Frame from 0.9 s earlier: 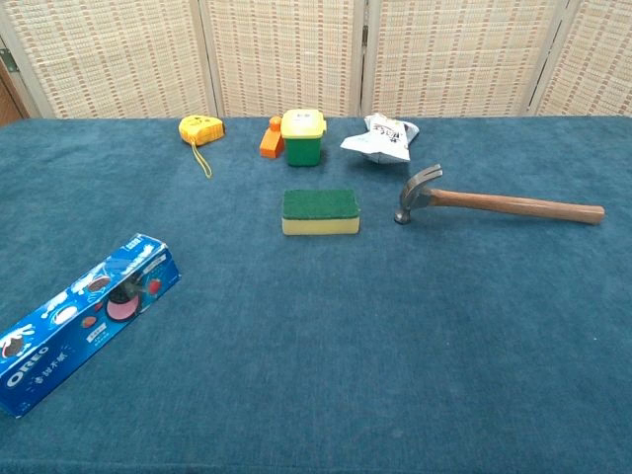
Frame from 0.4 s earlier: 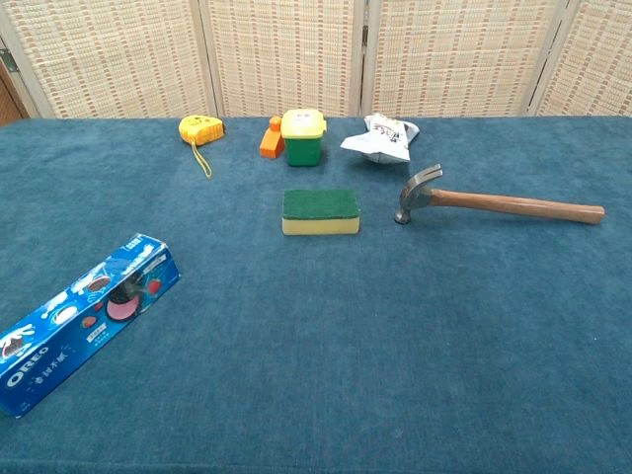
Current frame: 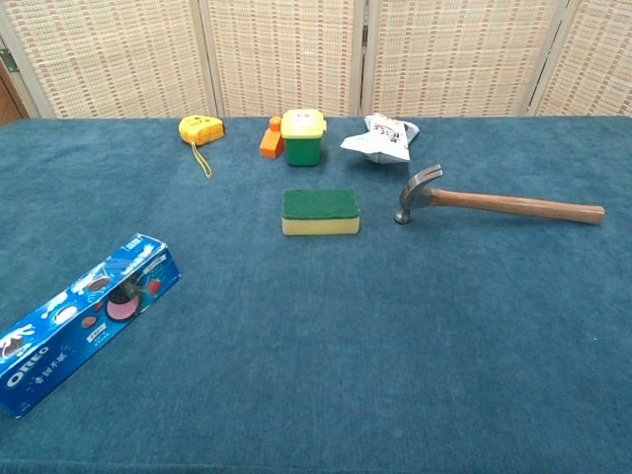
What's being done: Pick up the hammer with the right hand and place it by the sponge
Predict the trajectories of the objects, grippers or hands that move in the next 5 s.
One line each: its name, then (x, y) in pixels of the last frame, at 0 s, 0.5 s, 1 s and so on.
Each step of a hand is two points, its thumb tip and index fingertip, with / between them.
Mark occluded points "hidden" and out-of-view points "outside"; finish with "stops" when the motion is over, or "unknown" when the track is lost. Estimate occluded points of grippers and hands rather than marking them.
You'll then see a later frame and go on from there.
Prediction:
claw hammer with wooden handle: (494, 201) (494, 201) (494, 201) (494, 201) (494, 201) (494, 201) (498, 191) (510, 154) (514, 124) (489, 127) (451, 144)
right robot hand: outside (523, 185)/(494, 144) (482, 203)/(459, 166) (458, 212)/(438, 182) (451, 210)/(439, 187) (451, 205)/(441, 188) (455, 194)/(443, 192) (468, 155)/(454, 160) (474, 129)/(460, 131) (450, 136)/(436, 139) (411, 154)/(397, 160)

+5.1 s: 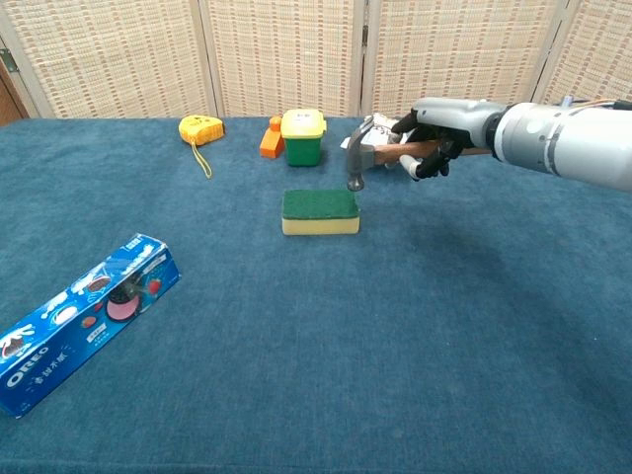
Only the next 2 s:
claw hammer with wooden handle: (443, 148) (422, 168) (439, 140) (462, 158) (471, 204)
right robot hand: (403, 158)/(389, 164) (379, 178)/(368, 183) (397, 148)/(385, 152) (418, 168)/(407, 157) (472, 144)/(457, 81)

